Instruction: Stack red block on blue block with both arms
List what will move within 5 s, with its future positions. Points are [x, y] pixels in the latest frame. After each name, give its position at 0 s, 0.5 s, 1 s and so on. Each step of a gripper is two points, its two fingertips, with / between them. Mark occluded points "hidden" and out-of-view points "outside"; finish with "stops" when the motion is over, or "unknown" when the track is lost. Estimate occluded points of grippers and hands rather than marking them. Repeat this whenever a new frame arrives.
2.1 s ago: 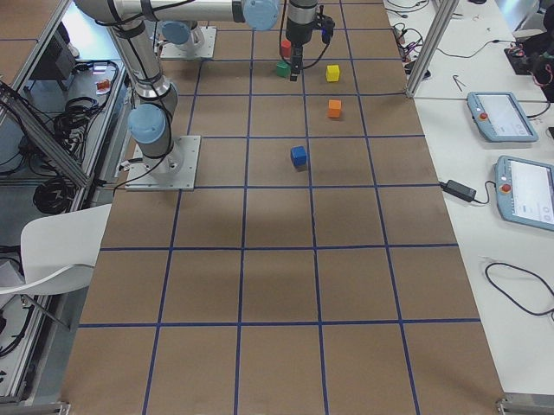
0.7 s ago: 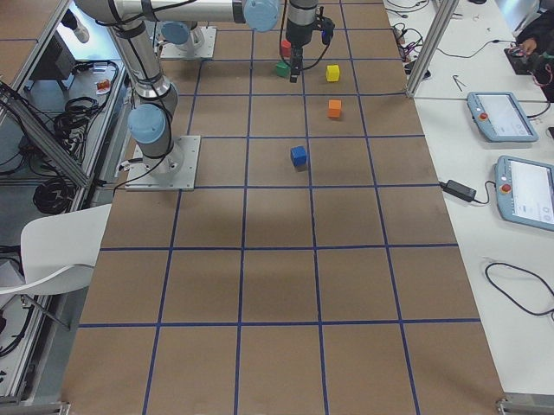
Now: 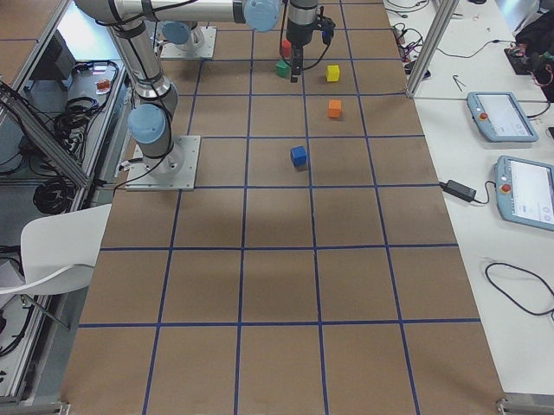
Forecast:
red block: [286, 48] [286, 48] [286, 48] [286, 48] [286, 47] [288, 42] hidden hidden [305, 74] [305, 82] [305, 88]
robot's left gripper: outside/[287, 0] [296, 14]/[290, 25] [290, 24]/[286, 35] [289, 34]/[285, 44] [289, 39]/[285, 49] [291, 41]/[288, 47] [300, 34]/[298, 41] [311, 46]/[312, 53] [310, 73]/[311, 80] [310, 79]/[311, 88] [314, 63]/[317, 76]

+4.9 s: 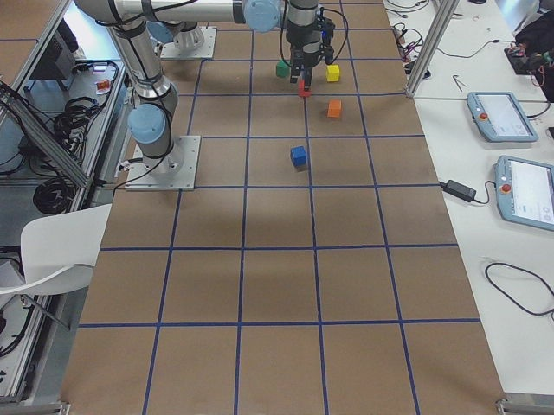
robot's left gripper: [312, 70]/[314, 84] [315, 32]/[316, 45] outside outside outside stops
robot's right gripper: [294, 65]/[294, 82] [296, 66]/[295, 84] [305, 70]/[304, 87] [315, 68]/[315, 84] [314, 66]/[316, 81] [310, 69]/[313, 83] [308, 71]/[310, 86] [306, 77]/[308, 91] [304, 77]/[306, 92] [304, 81]/[305, 90] [307, 77]/[308, 86]

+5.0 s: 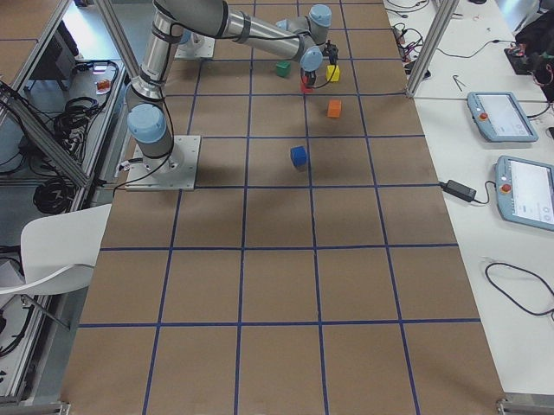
red block: [306, 86] [313, 86] [313, 105] [311, 128] [308, 140] [305, 143] [302, 145] stops
robot's right gripper: [307, 77]/[308, 86] [313, 78]/[315, 88] [317, 98]/[319, 109] [311, 122]/[316, 134] [307, 133]/[312, 144] [304, 135]/[309, 147] [302, 138]/[306, 149] [300, 139]/[304, 151] [300, 140]/[304, 151] [299, 135]/[306, 154] [298, 129]/[304, 148]

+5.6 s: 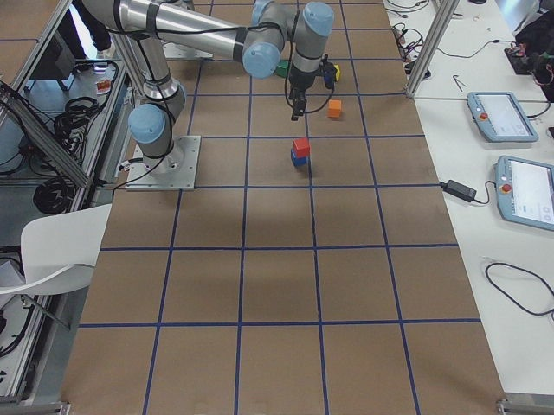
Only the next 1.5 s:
robot's right gripper: [291, 97]/[293, 116] [289, 72]/[289, 89] [288, 67]/[288, 85] [287, 67]/[287, 84]

